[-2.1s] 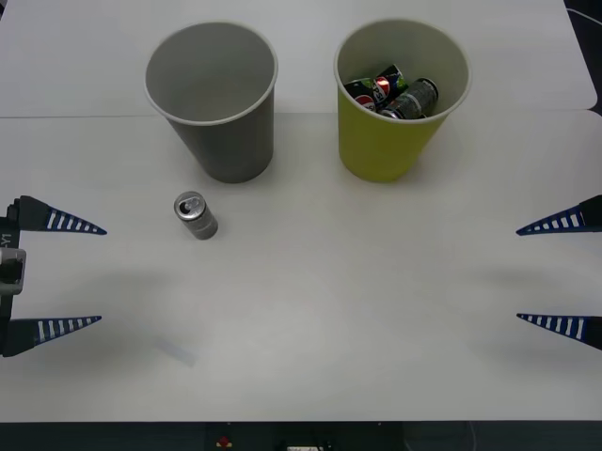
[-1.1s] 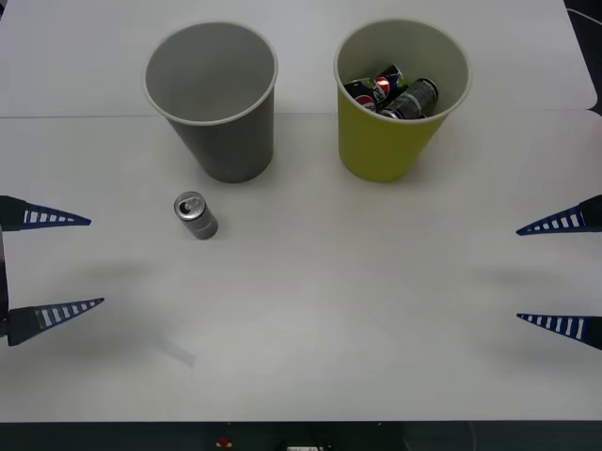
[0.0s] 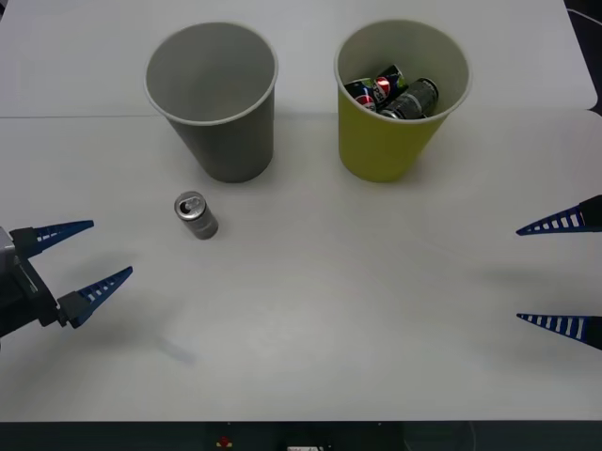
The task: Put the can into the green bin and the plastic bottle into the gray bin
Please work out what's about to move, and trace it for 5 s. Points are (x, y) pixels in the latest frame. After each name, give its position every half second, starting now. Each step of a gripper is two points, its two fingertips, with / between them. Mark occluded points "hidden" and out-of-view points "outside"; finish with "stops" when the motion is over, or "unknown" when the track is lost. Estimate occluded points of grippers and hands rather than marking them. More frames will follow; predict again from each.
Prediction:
dark Pepsi can: (196, 215) (196, 215) (196, 215) (196, 215) (196, 216) (200, 219) (184, 224) (166, 229) (149, 235) (162, 208) (179, 176)
robot's left gripper: (128, 269)/(92, 227) (161, 247)/(123, 212) (193, 241)/(158, 209) (214, 236)/(180, 205) (228, 230)/(193, 200) (216, 219)/(205, 209) (205, 213)/(203, 211) (176, 224)/(174, 222) (166, 233)/(165, 230) (176, 214)/(174, 211) (196, 177)/(194, 174)

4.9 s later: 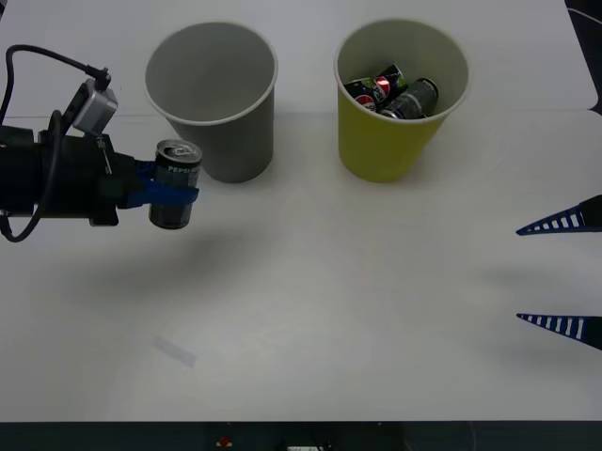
dark Pepsi can: (174, 184) (213, 123) (254, 67) (313, 42) (372, 17) (385, 40) (386, 83) (391, 98) stops
robot's left gripper: (193, 183)/(192, 180) (217, 135)/(215, 132) (273, 68)/(271, 65) (330, 30)/(327, 27) (379, 11)/(376, 9) (401, 15)/(396, 10) (419, 40)/outside (388, 48)/outside (328, 86)/(292, 24) (274, 169)/(243, 96) (221, 244)/(203, 167)

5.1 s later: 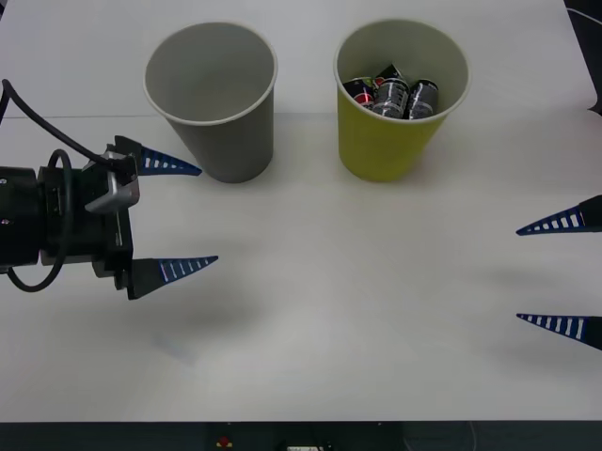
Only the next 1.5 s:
robot's left gripper: (214, 252)/(198, 174) (170, 298)/(169, 219) (117, 320)/(131, 240) (94, 315)/(105, 235)

